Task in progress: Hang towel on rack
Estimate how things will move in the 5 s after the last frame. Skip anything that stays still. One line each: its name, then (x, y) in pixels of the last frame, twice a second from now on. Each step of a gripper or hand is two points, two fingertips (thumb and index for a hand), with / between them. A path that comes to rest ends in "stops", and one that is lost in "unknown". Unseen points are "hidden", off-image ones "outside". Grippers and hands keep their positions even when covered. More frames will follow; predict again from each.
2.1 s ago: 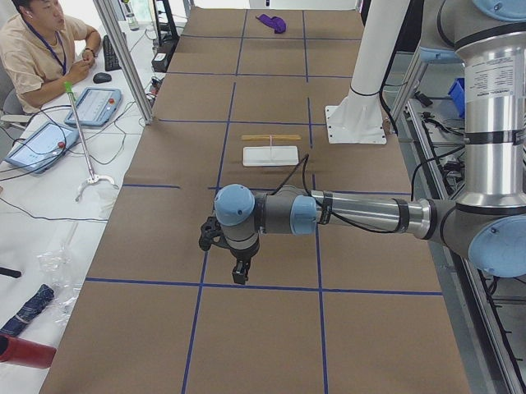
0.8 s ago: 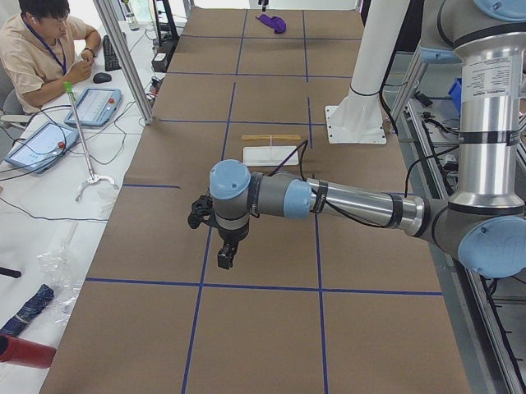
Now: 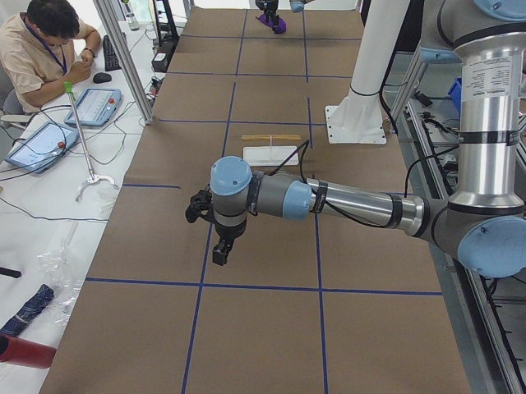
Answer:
purple towel: (273, 23) (273, 23) (273, 23) (273, 23) (272, 24) (270, 25) (266, 27) (249, 35) (239, 50) (238, 75) (247, 82)
hand on the left: (86, 60)/(90, 62) (86, 60)/(90, 62) (85, 60)/(89, 62) (84, 59)/(88, 62) (73, 72)/(77, 75) (56, 92)/(59, 96) (41, 111)/(43, 116) stops
robot's left gripper: (223, 261)/(237, 235) (222, 260)/(236, 235) (222, 260)/(236, 234) (223, 258)/(237, 232) (223, 258)/(237, 232) (222, 256)/(236, 231) (208, 244)/(227, 222) (187, 220)/(211, 203) (183, 195)/(206, 178) (211, 170)/(222, 149) (230, 131)/(231, 109)
robot's right gripper: (274, 31)/(267, 24) (281, 31)/(275, 25) (283, 31)/(278, 27) (284, 32)/(278, 27) (281, 31)/(279, 29) (276, 24)/(275, 24) (264, 15)/(264, 15) (246, 11)/(246, 11) (235, 27)/(235, 27) (237, 48)/(237, 48) (248, 57)/(248, 57)

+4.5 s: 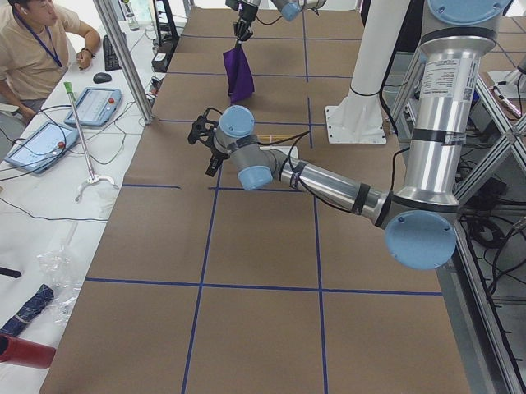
purple towel: (238, 75) (247, 82) (256, 89) (258, 90) (260, 89) (260, 88) (261, 88) (261, 88) (260, 95) (260, 110) (262, 119)
hand on the left: (37, 112)/(39, 117) (37, 112)/(40, 117) (38, 111)/(41, 116) (47, 77)/(52, 82) (64, 61)/(70, 66) (85, 57)/(91, 60) (88, 57)/(93, 60) (89, 58)/(94, 61) stops
robot's left gripper: (211, 170)/(222, 149) (230, 131)/(231, 109) (242, 105)/(237, 87) (252, 95)/(246, 80) (252, 91)/(247, 78) (253, 90)/(248, 78) (254, 86)/(250, 78) (252, 82)/(252, 82) (252, 83)/(252, 83) (256, 89)/(256, 89) (263, 106)/(263, 106)
robot's right gripper: (237, 48)/(237, 48) (248, 57)/(248, 57) (255, 59)/(255, 59) (256, 58)/(256, 58) (257, 56)/(257, 56) (257, 55)/(257, 55) (257, 54)/(257, 54) (257, 54)/(257, 54) (260, 58)/(259, 57) (265, 60)/(257, 54) (255, 53)/(248, 44)

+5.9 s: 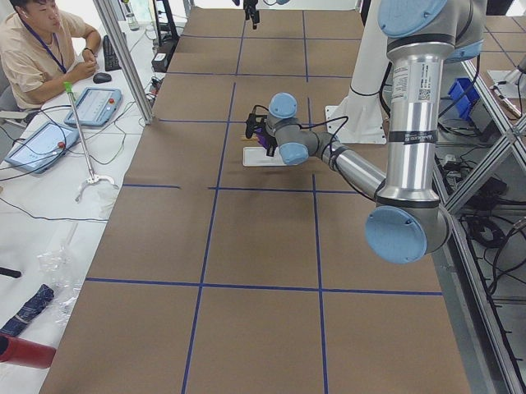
robot's left gripper: (270, 150)/(270, 150) (269, 157)/(269, 157) (265, 167)/(268, 157) (249, 200)/(259, 181) (241, 254)/(252, 231) (253, 285)/(258, 257) (255, 292)/(260, 263) (250, 288)/(256, 259) (246, 285)/(253, 256) (242, 285)/(250, 256) (241, 284)/(249, 255)
robot's right gripper: (255, 29)/(248, 21) (258, 23)/(252, 14) (262, 17)/(257, 8) (266, 7)/outside (269, 4)/outside stops

